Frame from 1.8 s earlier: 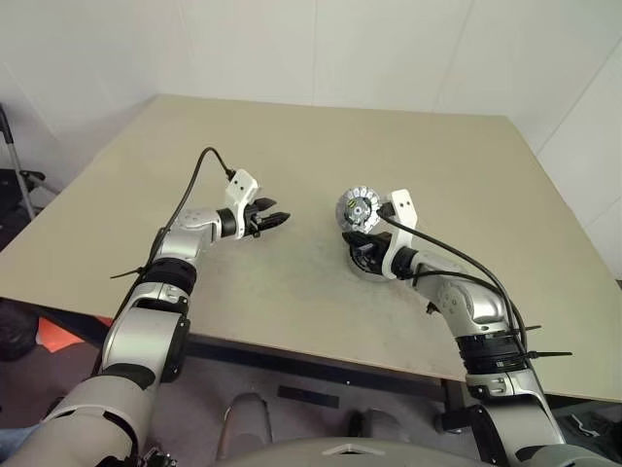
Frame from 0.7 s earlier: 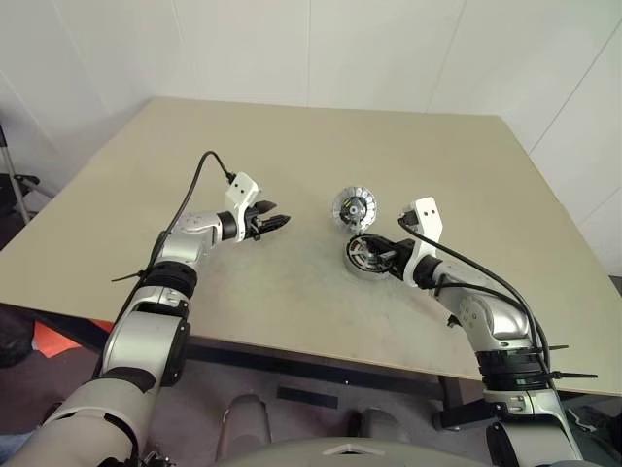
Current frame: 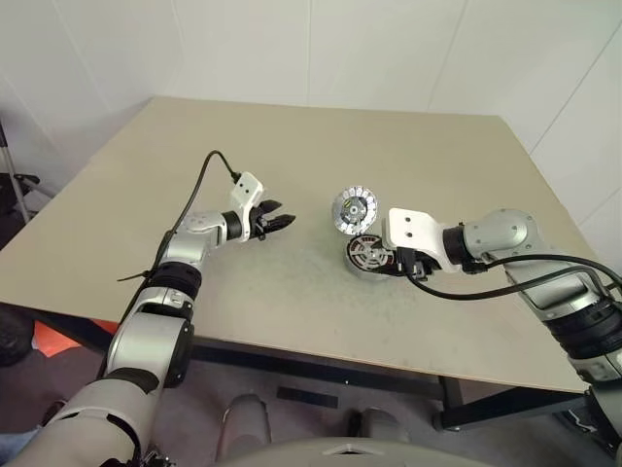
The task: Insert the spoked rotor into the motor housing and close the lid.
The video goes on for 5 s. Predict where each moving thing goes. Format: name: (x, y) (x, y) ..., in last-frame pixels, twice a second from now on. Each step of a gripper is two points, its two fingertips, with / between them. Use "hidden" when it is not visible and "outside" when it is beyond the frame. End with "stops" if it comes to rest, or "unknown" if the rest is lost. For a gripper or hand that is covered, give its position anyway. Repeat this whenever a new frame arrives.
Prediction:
spoked rotor: (369, 252) (366, 251) (363, 250) (367, 253) (363, 242) (329, 258) (307, 278) (302, 281) (299, 279) stops
round grey motor housing: (368, 257) (366, 255) (363, 254) (366, 256) (363, 249) (329, 262) (307, 281) (302, 284) (299, 282) stops
round grey motor lid: (355, 210) (352, 210) (349, 209) (345, 214) (363, 205) (334, 220) (324, 231) (323, 234) (320, 235) (316, 235) (314, 234)
left gripper: (296, 217)/(283, 203) (294, 219)/(280, 206) (293, 222)/(278, 209) (293, 229)/(279, 215) (290, 233)/(276, 221) stops
right gripper: (370, 270)/(372, 245) (369, 271)/(371, 247) (367, 272)/(370, 249) (373, 276)/(378, 254) (357, 256)/(363, 247) (337, 243)/(344, 239) (332, 234)/(338, 234) (334, 256)/(338, 251) (326, 253)/(327, 247) (325, 249)/(323, 242) (327, 243)/(324, 235)

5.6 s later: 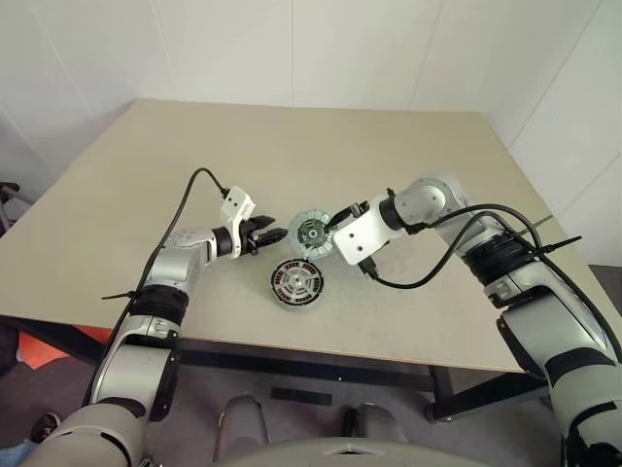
left gripper: (289, 232)/(276, 219) (291, 231)/(278, 219) (294, 231)/(281, 219) (295, 231)/(282, 219) (294, 233)/(281, 221) (291, 235)/(279, 223) (290, 238)/(276, 226) (286, 240)/(272, 228) (283, 241)/(269, 230) stops
right gripper: (328, 236)/(325, 228) (330, 237)/(326, 228) (330, 238)/(326, 229) (332, 234)/(327, 225) (331, 250)/(326, 241) (327, 272)/(323, 266) (322, 280)/(318, 274) (322, 279)/(318, 272) (319, 283)/(316, 277) (318, 286)/(314, 281) (320, 291)/(315, 285)

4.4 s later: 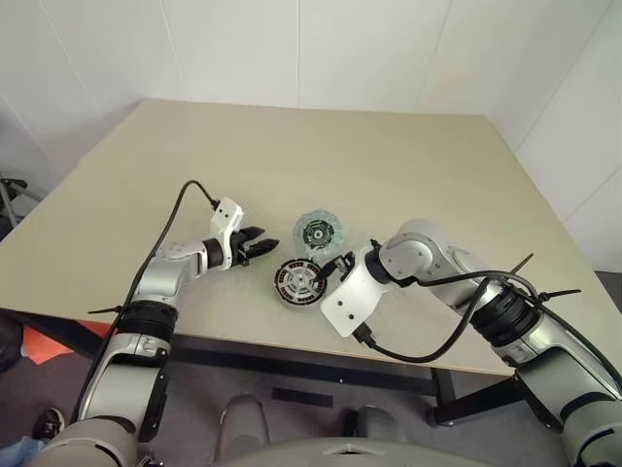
spoked rotor: (300, 281) (299, 282) (297, 283) (306, 275) (314, 267) (324, 255) (300, 243) (308, 235) (301, 230) (291, 232) (290, 233)
round grey motor housing: (300, 284) (299, 285) (297, 286) (304, 277) (311, 269) (320, 257) (296, 244) (304, 236) (298, 232) (290, 235) (290, 237)
round grey motor lid: (318, 233) (316, 234) (312, 234) (333, 238) (342, 241) (348, 244) (322, 240) hidden hidden (326, 217) (330, 215)
left gripper: (280, 241)/(265, 230) (280, 240)/(265, 229) (280, 238)/(265, 228) (280, 238)/(265, 227) (281, 238)/(265, 227) (282, 238)/(266, 228) (280, 237)/(265, 227) (277, 237)/(263, 227) (269, 237)/(254, 228) stops
right gripper: (318, 285)/(314, 280) (320, 290)/(314, 284) (322, 296)/(316, 287) (327, 298)/(318, 288) (330, 289)/(322, 273) (334, 277)/(327, 251) (308, 267)/(303, 239) (313, 259)/(310, 230) (304, 254)/(303, 223) (298, 248)/(301, 216) (312, 190)/(333, 165)

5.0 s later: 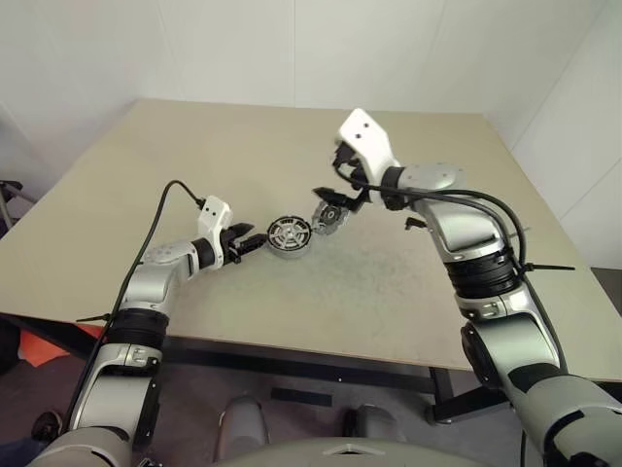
round grey motor lid: (330, 215) (327, 213) (327, 212) (308, 217) (287, 234) stops
left gripper: (269, 235)/(255, 226) (272, 226)/(257, 215) (267, 225)/(253, 214) (264, 223)/(249, 212) (261, 220)/(246, 211) (263, 221)/(249, 212) (268, 224)/(253, 214) (263, 223)/(248, 214) (259, 223)/(243, 214) stops
right gripper: (312, 190)/(333, 165) (373, 217)/(380, 213) (342, 207)/(346, 202) (315, 212)/(320, 208) (293, 229)/(299, 224) (296, 219)/(303, 212) (278, 243)/(300, 223) (277, 239)/(299, 218) stops

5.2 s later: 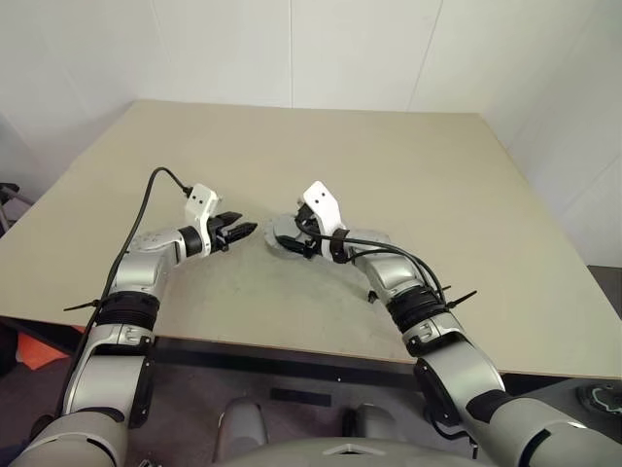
round grey motor housing: (287, 238) (287, 238) (288, 238) (288, 238) (288, 238) (289, 238) (291, 238) (292, 238) (296, 240) (302, 240) (306, 241)
round grey motor lid: (287, 233) (287, 233) (288, 233) (288, 233) (288, 233) (289, 233) (291, 233) (292, 233) (296, 234) (302, 234) (306, 235)
left gripper: (258, 224)/(243, 215) (258, 224)/(243, 215) (258, 225)/(243, 215) (258, 225)/(243, 216) (259, 226)/(243, 216) (264, 228)/(249, 218) (281, 226)/(265, 222) (289, 224)/(275, 226) (284, 228)/(275, 231) (288, 235)/(279, 238) (291, 235)/(283, 239)
right gripper: (275, 237)/(297, 217) (275, 237)/(297, 217) (276, 237)/(297, 217) (276, 237)/(297, 217) (276, 236)/(297, 217) (278, 237)/(298, 218) (280, 238)/(299, 219) (281, 238)/(300, 219) (283, 238)/(303, 218) (288, 239)/(308, 218) (307, 223)/(333, 203)

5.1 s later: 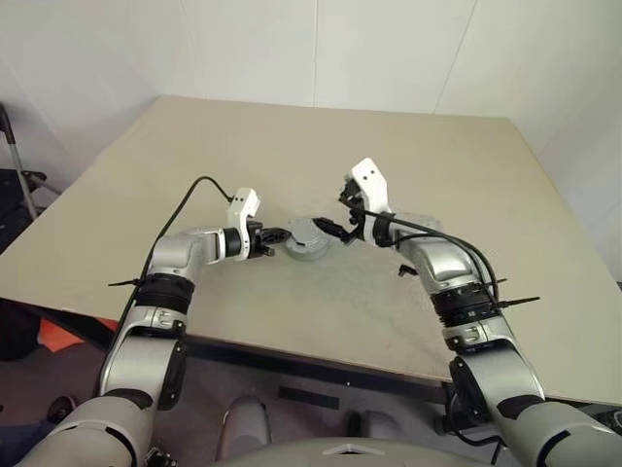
round grey motor housing: (307, 241) (307, 241) (306, 241) (304, 240) (303, 238) (313, 222) (313, 197) (299, 198) (290, 203) (291, 202) (287, 207)
round grey motor lid: (307, 235) (307, 235) (306, 235) (304, 233) (304, 232) (313, 215) (313, 191) (299, 192) (290, 197) (291, 197) (287, 201)
left gripper: (292, 234)/(284, 238) (293, 233)/(284, 238) (292, 233)/(284, 238) (289, 233)/(281, 238) (285, 233)/(277, 237) (279, 228)/(270, 232) (267, 203)/(259, 211) (268, 186)/(263, 204) (286, 184)/(278, 208) (291, 184)/(282, 207) (287, 189)/(278, 211)
right gripper: (312, 219)/(339, 199) (352, 223)/(360, 228) (328, 229)/(342, 242) (307, 226)/(325, 246) (300, 226)/(319, 244) (311, 210)/(325, 230) (315, 184)/(324, 208) (301, 186)/(313, 211) (291, 191)/(305, 216) (291, 191)/(305, 215) (298, 184)/(311, 207)

